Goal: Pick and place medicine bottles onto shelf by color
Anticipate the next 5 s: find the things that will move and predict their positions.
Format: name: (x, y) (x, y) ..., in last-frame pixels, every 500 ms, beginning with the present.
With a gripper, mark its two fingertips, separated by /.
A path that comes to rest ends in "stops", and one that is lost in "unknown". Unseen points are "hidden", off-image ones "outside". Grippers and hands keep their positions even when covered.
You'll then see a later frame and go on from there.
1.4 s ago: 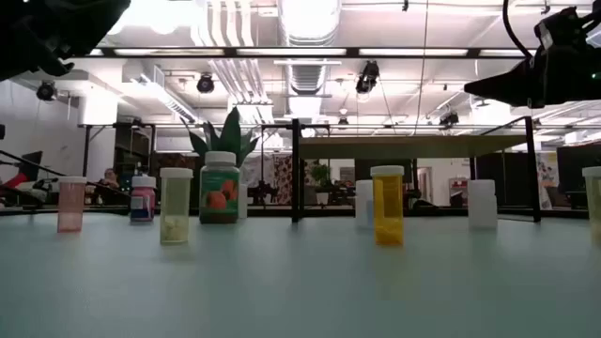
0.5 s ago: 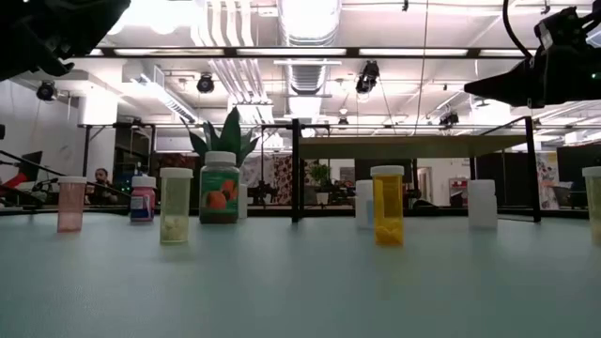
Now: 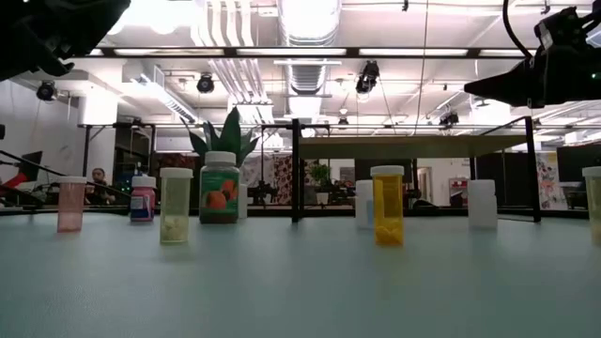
robot's left gripper: (138, 14)/(136, 16) (138, 13)/(136, 16) (138, 14)/(136, 16) (138, 14)/(136, 16) (134, 5)/(133, 7) outside outside outside outside (240, 34)/(242, 30) (192, 138)/(188, 136)
robot's right gripper: (465, 105)/(465, 105) (465, 105)/(465, 105) (465, 105)/(465, 105) (465, 105)/(465, 105) (465, 104)/(465, 105) (465, 98)/(465, 98) (465, 66)/(465, 66) (477, 29)/(476, 29) (482, 36)/(482, 36) (492, 34)/(492, 34) (492, 44)/(492, 44)

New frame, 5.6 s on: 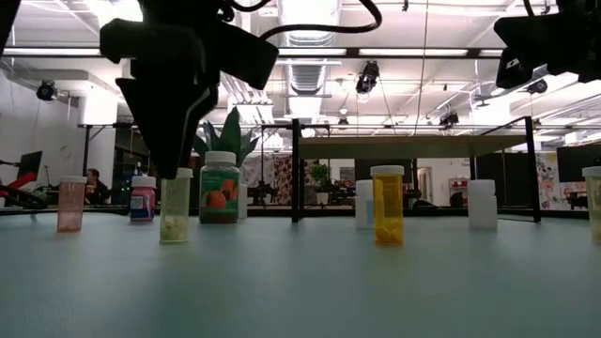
pale yellow translucent pill bottle: (175, 206) (176, 200) (284, 88) (347, 41) (333, 83) (332, 119) (330, 125) (332, 126) hidden hidden (259, 213)
robot's left gripper: (180, 173)/(169, 178) (179, 182)/(174, 184) (286, 68)/(295, 54) (353, 21)/(359, 11) (324, 81)/(329, 78) (323, 120)/(328, 118) (324, 121)/(330, 118) (324, 121)/(333, 116) (319, 122)/(322, 119) (324, 134)/(328, 134) (322, 103)/(328, 104)

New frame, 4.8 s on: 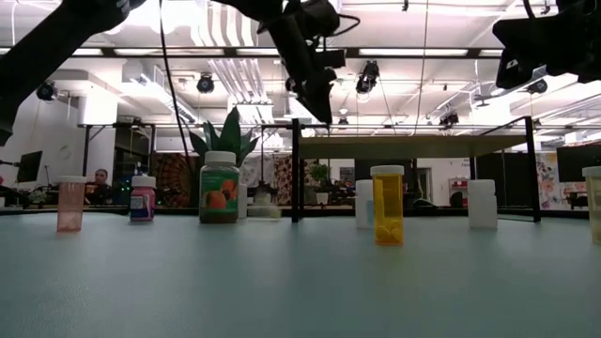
pale yellow translucent pill bottle: (262, 213) (255, 213) (248, 213) stops
white bottle with blue label: (367, 204) (367, 204) (367, 204) (367, 204) (367, 204) (367, 204) (367, 204) (371, 168) (373, 145) (375, 146) (374, 139)
robot's left gripper: (322, 120)/(327, 122) (316, 73)/(322, 67) (323, 15)/(323, 1) outside outside outside outside outside outside stops
robot's right gripper: (491, 47)/(490, 47) (488, 60)/(487, 60) (473, 40)/(473, 40) (409, 23)/(409, 23) (378, 106)/(377, 107) (368, 175)/(364, 169) (372, 202)/(369, 196) (381, 156)/(376, 157) (383, 137)/(376, 139) stops

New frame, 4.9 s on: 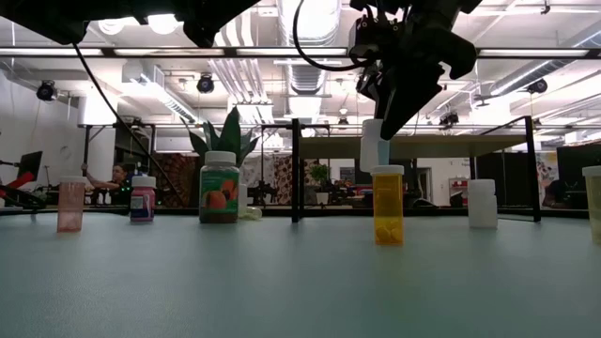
white bottle with blue label: (376, 146) (366, 115) (357, 84) (344, 83) (351, 109) (349, 119) (346, 123) stops
robot's left gripper: outside outside outside outside (228, 1)/outside (228, 2)/outside (228, 2)/outside outside outside stops
robot's right gripper: (384, 138)/(377, 140) (375, 108)/(369, 111) (361, 74)/(356, 79) (349, 79)/(353, 81) (353, 108)/(357, 110) (351, 118)/(355, 120) (346, 120)/(353, 123) (349, 97)/(354, 101) (365, 68)/(368, 76) (380, 57)/(382, 65) (385, 89)/(387, 94)

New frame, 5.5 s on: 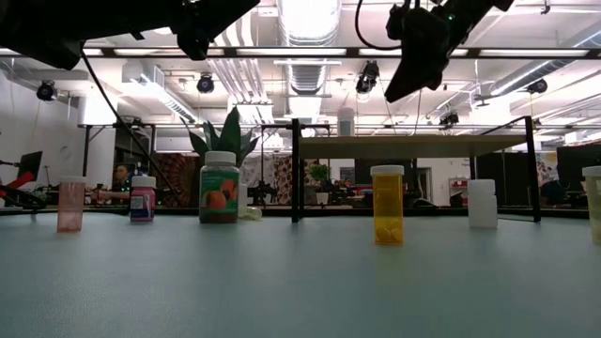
white bottle with blue label: (346, 123) (346, 123) (346, 123) (346, 123) (346, 123) (346, 123) (346, 123) (338, 125) (330, 127) (322, 128) (318, 129)
robot's left gripper: outside outside outside outside outside outside (259, 3)/outside (259, 3)/outside (260, 5)/outside (261, 10)/outside (262, 12)/outside
robot's right gripper: (387, 97)/(388, 100) (384, 97)/(385, 98) (384, 97)/(384, 98) (385, 100)/(385, 101) (383, 103)/(383, 105) (372, 98)/(372, 100) (362, 96)/(363, 97) (347, 130)/(349, 130) (338, 135)/(340, 135) (330, 131)/(330, 131) (319, 128)/(319, 128)

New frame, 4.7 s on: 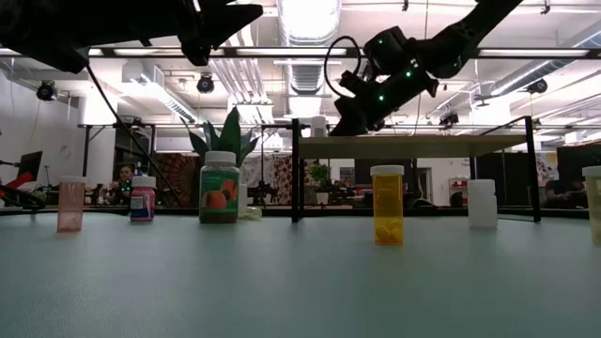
green jar with peach label: (219, 188) (219, 188) (219, 188) (219, 188) (219, 188) (219, 188) (220, 188) (235, 168) (270, 120) (305, 72) (330, 64)
robot's left gripper: (261, 10)/outside (262, 15)/outside (264, 17)/outside (267, 62)/(269, 34) (221, 113)/(229, 109) (218, 142)/(228, 143) (219, 160)/(230, 164) (223, 163)/(230, 166) (226, 139)/(234, 137) (286, 32)/(299, 17) (320, 53)/(335, 47)
robot's right gripper: (329, 139)/(329, 139) (311, 133)/(311, 133) (325, 103)/(325, 103) (388, 82)/(388, 82) (396, 89)/(396, 89) (400, 97)/(400, 97) (401, 99)/(401, 99) (400, 99)/(400, 99) (401, 100)/(401, 100) (407, 115)/(407, 115) (423, 104)/(423, 104)

